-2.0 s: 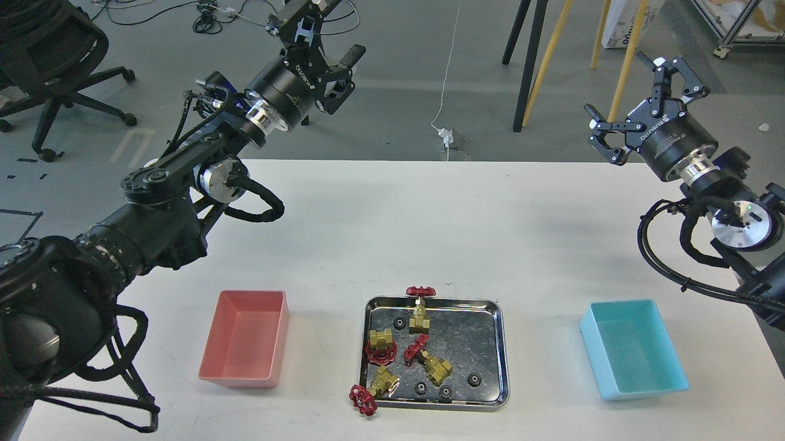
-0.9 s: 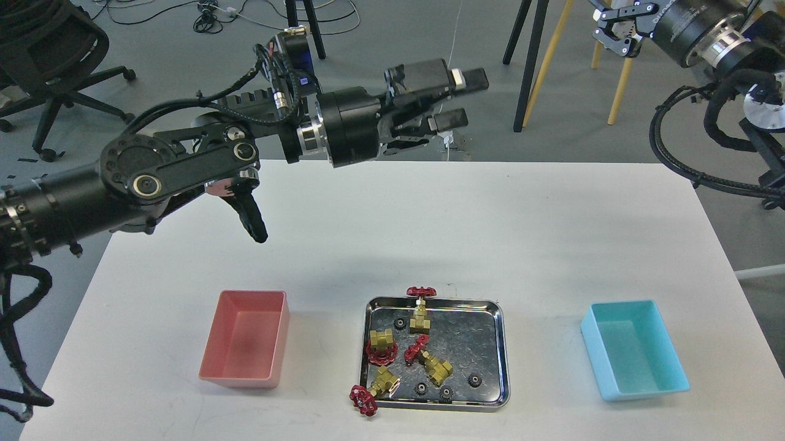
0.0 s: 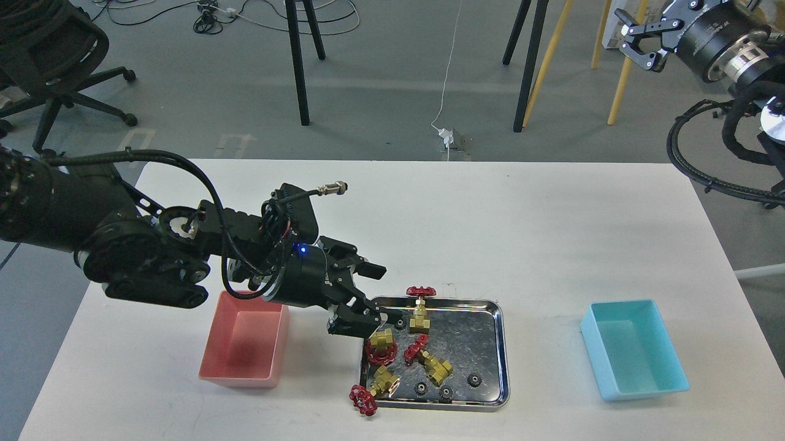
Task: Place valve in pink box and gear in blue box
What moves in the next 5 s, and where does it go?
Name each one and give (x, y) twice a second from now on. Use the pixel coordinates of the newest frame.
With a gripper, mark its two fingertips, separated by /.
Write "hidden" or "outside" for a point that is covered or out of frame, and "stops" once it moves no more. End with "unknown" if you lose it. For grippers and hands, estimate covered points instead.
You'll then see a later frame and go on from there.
brass valve with red handwheel: (381, 347) (381, 347) (381, 347) (381, 347) (381, 347) (383, 342) (373, 303) (307, 282) (253, 320) (250, 328) (251, 346)
robot's left gripper: (389, 319)/(373, 280) (383, 343)/(367, 306) (378, 357)/(363, 321) (381, 354)/(370, 328) (379, 349)/(372, 333) (378, 344)/(374, 334) (367, 304)/(362, 296) (302, 278)/(297, 270) (246, 322)/(240, 314) (244, 329)/(238, 321) (253, 341)/(243, 327)
robot's right gripper: outside/(619, 7) outside/(617, 16) outside/(615, 26) outside/(611, 31) outside/(610, 40) outside/(611, 44) outside/(610, 35) outside outside outside outside/(579, 1)

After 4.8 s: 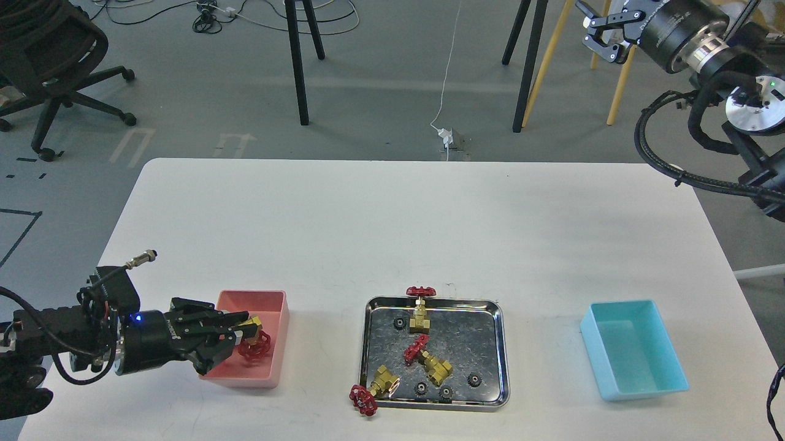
brass valve with red handwheel: (254, 338) (243, 364) stops
small black gear: (473, 380) (473, 380) (473, 380) (473, 380) (473, 380) (473, 380) (473, 380) (473, 381) (472, 381) (512, 342) (580, 275)
robot's left gripper: (250, 338)/(241, 326) (255, 340)/(238, 317) (293, 169)/(271, 170) (338, 21)/(358, 76) (333, 24)/(362, 78) (343, 37)/(373, 90) (342, 44)/(371, 96) (338, 54)/(367, 104) (336, 55)/(364, 105) stops
robot's right gripper: outside outside/(581, 3) (548, 29)/(557, 82) (481, 294)/(520, 273) (483, 365)/(500, 339) (462, 381)/(476, 352) (473, 385)/(486, 357) (469, 392)/(482, 364) (471, 388)/(477, 373) (469, 367)/(471, 363) (570, 260)/(572, 257)

